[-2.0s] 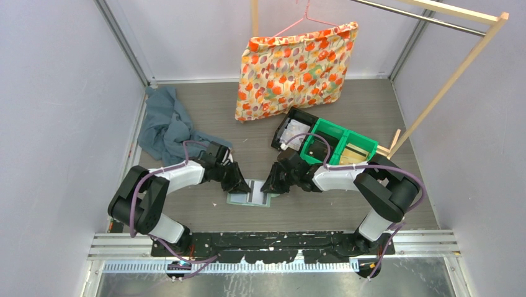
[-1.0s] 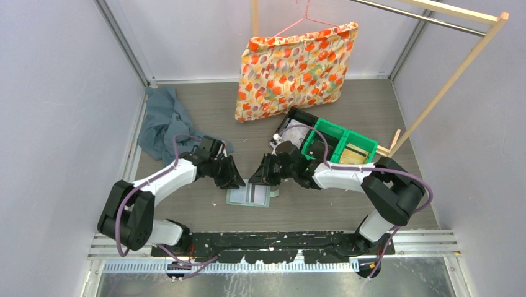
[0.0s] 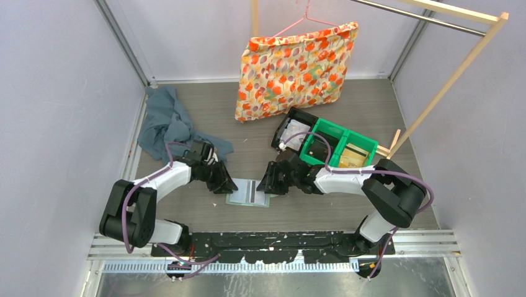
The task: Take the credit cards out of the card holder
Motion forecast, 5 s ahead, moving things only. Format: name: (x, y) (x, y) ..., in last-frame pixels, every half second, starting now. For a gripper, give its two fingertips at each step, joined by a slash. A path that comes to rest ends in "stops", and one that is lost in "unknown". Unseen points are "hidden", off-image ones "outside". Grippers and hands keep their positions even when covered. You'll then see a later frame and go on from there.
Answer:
robot's right gripper: (258, 189)/(265, 191) (257, 190)/(264, 192) (248, 188)/(255, 190) (250, 189)/(257, 190) (257, 189)/(264, 191) (256, 190)/(263, 192) (247, 187)/(254, 188) (249, 186)/(256, 188) (255, 189)/(262, 191) stops

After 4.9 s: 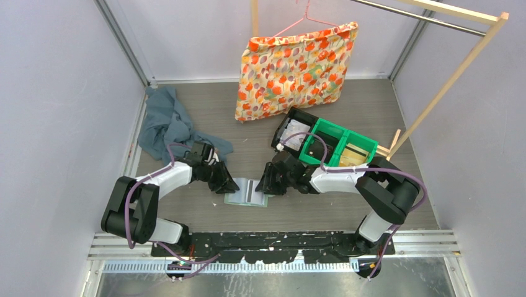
robot's left gripper: (235, 191)/(239, 188) (235, 191)/(238, 188) (235, 191)/(238, 189) (239, 179)/(243, 177) (249, 185)/(252, 183) (248, 190)/(251, 188) (248, 190)/(251, 188) (247, 190)/(250, 188) (243, 187)/(246, 185) (245, 194)/(248, 192) (248, 193)/(250, 191)

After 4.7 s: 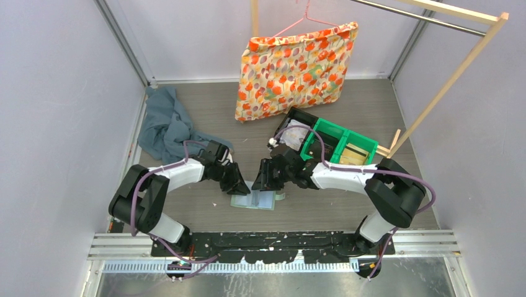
robot's left gripper: (247, 193)/(250, 191) (248, 193)/(251, 191) (249, 193)/(252, 191) (250, 193)/(252, 191) (250, 193)/(253, 191) (249, 192)/(252, 191) (242, 186)/(245, 185) (238, 179)/(242, 177) (240, 189)/(243, 188) stops
robot's right gripper: (253, 188)/(260, 189) (248, 185)/(255, 186) (249, 185)/(256, 186) (258, 190)/(266, 191) (264, 182)/(273, 183) (264, 188)/(273, 189) (262, 188)/(271, 188) (261, 187)/(270, 188) (256, 187)/(264, 188) (252, 188)/(259, 190) (251, 188)/(257, 190)

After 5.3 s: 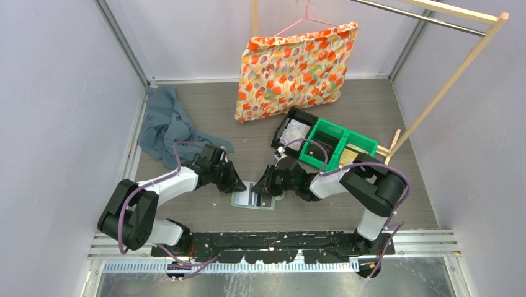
robot's left gripper: (243, 189)/(245, 188) (244, 190)/(247, 188) (243, 190)/(245, 189) (237, 195)/(240, 193) (241, 194)/(243, 193) (242, 195)/(242, 194) (241, 196)/(241, 195) (242, 195)/(242, 195) (242, 195)/(242, 195) (242, 195)/(242, 195) (235, 198)/(235, 198)
robot's right gripper: (252, 190)/(255, 191) (254, 191)/(255, 191) (257, 193)/(258, 193) (256, 192)/(261, 194) (251, 196)/(254, 197) (254, 197)/(255, 197) (257, 199)/(257, 199) (259, 199)/(259, 199) (261, 200)/(261, 200) (264, 201)/(264, 201) (268, 203)/(268, 203)

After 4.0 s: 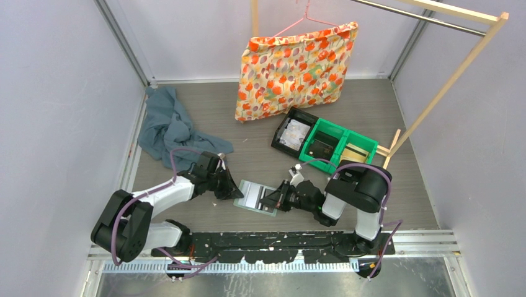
robot's left gripper: (242, 195)/(242, 195) (242, 195)/(242, 195) (235, 198)/(235, 198) (234, 194)/(235, 194) (242, 195)/(243, 195) (260, 199)/(260, 199) stops
robot's right gripper: (261, 200)/(261, 200) (264, 202)/(264, 202) (269, 203)/(269, 203) (277, 200)/(277, 200) (281, 200)/(286, 201) (278, 194)/(283, 195) (274, 196)/(279, 197) (273, 196)/(278, 197) (270, 196)/(275, 198) (269, 198)/(272, 199) (267, 199)/(269, 200)

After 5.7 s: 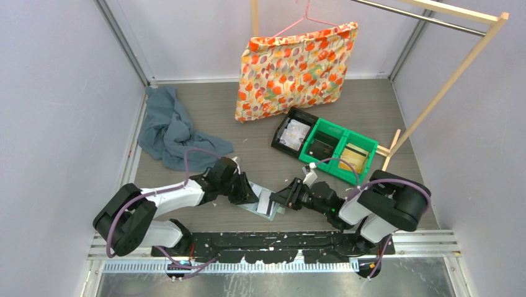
robot's right gripper: (270, 196)/(273, 198) (273, 197)/(277, 198) (269, 197)/(273, 198) (264, 198)/(268, 199) (265, 199)/(268, 200) (272, 195)/(277, 196) (269, 197)/(274, 197) (265, 197)/(270, 198) (263, 197)/(267, 198) (260, 196)/(264, 197) (257, 195)/(261, 196)

